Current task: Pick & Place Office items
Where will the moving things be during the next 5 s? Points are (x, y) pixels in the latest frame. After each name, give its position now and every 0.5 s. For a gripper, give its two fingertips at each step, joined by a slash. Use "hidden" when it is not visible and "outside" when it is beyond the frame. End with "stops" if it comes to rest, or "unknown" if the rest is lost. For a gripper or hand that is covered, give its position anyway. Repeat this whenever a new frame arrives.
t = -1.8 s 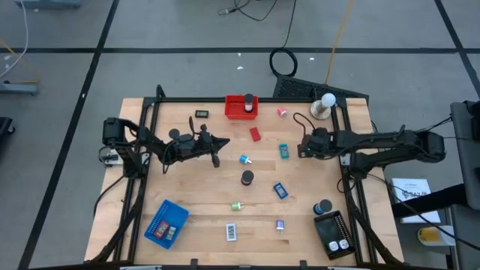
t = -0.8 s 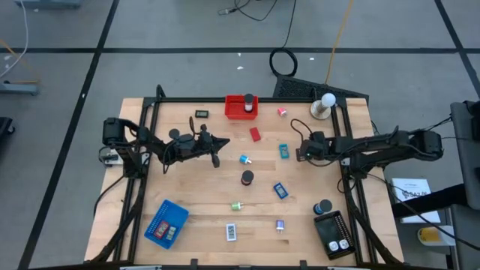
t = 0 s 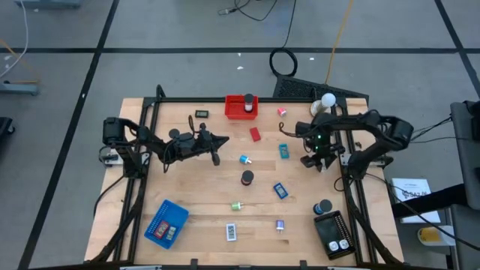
robot's right gripper: (322, 171)/(327, 169) (319, 168)/(327, 164) (321, 159)/(327, 156) (324, 163)/(329, 163) (317, 163)/(330, 162) (316, 166)/(328, 164) (307, 166)/(313, 164) (309, 172)/(318, 164) (309, 174)/(317, 166) (311, 173)/(315, 170) (304, 184)/(310, 181)

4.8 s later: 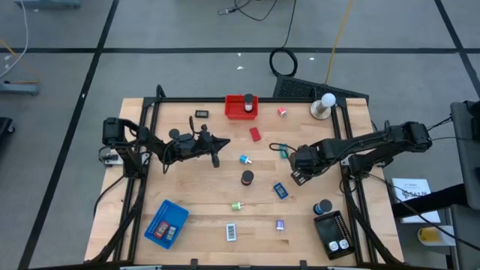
robot's right gripper: (306, 175)/(311, 171) (316, 210)/(322, 208) (331, 233)/(338, 231) (328, 236)/(335, 235) (329, 240)/(335, 238) (328, 241)/(335, 239) (327, 240)/(336, 238) (329, 239)/(338, 237) (332, 229)/(333, 229) (323, 222)/(323, 222) (322, 223)/(322, 223)

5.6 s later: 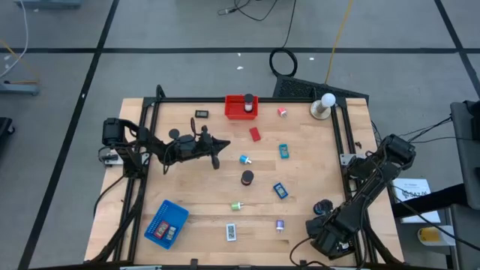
robot's right gripper: (326, 230)/(326, 230) (329, 228)/(329, 228) (331, 227)/(331, 227) (330, 230)/(330, 230) (330, 236)/(330, 236) (326, 233)/(326, 233) (330, 231)/(330, 231) (328, 231)/(328, 231) (330, 236)/(330, 236) (327, 238)/(327, 238) (296, 193)/(296, 193)

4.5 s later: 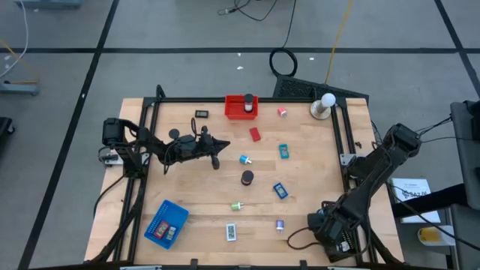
robot's left gripper: (231, 143)/(231, 143) (231, 143)/(231, 143) (237, 146)/(237, 146) (244, 144)/(244, 145) (241, 143)/(246, 150) (240, 141)/(245, 151) (240, 129)/(247, 136) (239, 133)/(239, 133) (232, 133)/(232, 134) stops
robot's right gripper: (327, 238)/(327, 238) (296, 193)/(296, 193) (274, 152)/(274, 152) (280, 125)/(280, 125) (283, 123)/(283, 123) (282, 123)/(282, 123) (278, 123)/(278, 122) (274, 135)/(276, 133) (252, 138)/(261, 132) stops

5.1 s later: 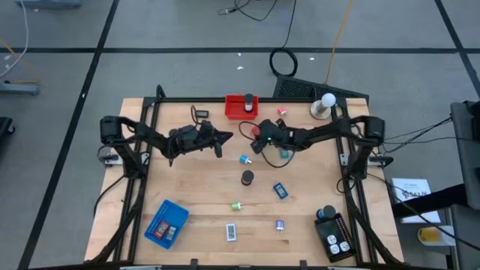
robot's left gripper: (233, 133)/(233, 134) (234, 131)/(234, 136) (233, 130)/(235, 136) (234, 132)/(235, 138) (232, 129)/(234, 134) (239, 131)/(240, 137) (246, 128)/(246, 135) (255, 124)/(256, 131) (258, 127)/(259, 135) (259, 131)/(259, 137) (255, 121)/(256, 127)
robot's right gripper: (254, 135)/(260, 130) (262, 133)/(265, 130) (253, 142)/(263, 137) (254, 142)/(261, 138) (260, 142)/(266, 138) (257, 137)/(259, 133) (257, 136)/(257, 131) (258, 138)/(258, 132) (258, 140)/(257, 134) (256, 143)/(255, 136) (252, 150)/(254, 137)

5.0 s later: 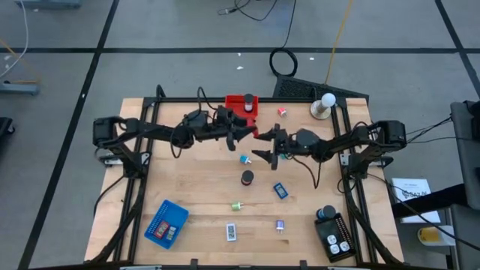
small red rectangular device: (253, 128) (224, 153) (195, 179) hidden hidden hidden hidden hidden hidden hidden (179, 214)
robot's left gripper: (255, 121)/(256, 127) (230, 131)/(233, 137) (201, 170)/(206, 173) (179, 208)/(185, 212) (174, 211)/(181, 215) (174, 213)/(181, 216) (177, 214)/(186, 218) (177, 218)/(185, 223) (177, 212)/(177, 213) (170, 209)/(170, 210) (160, 217)/(160, 217)
robot's right gripper: (252, 150)/(254, 137) (266, 137)/(268, 130) (271, 134)/(271, 134) stops

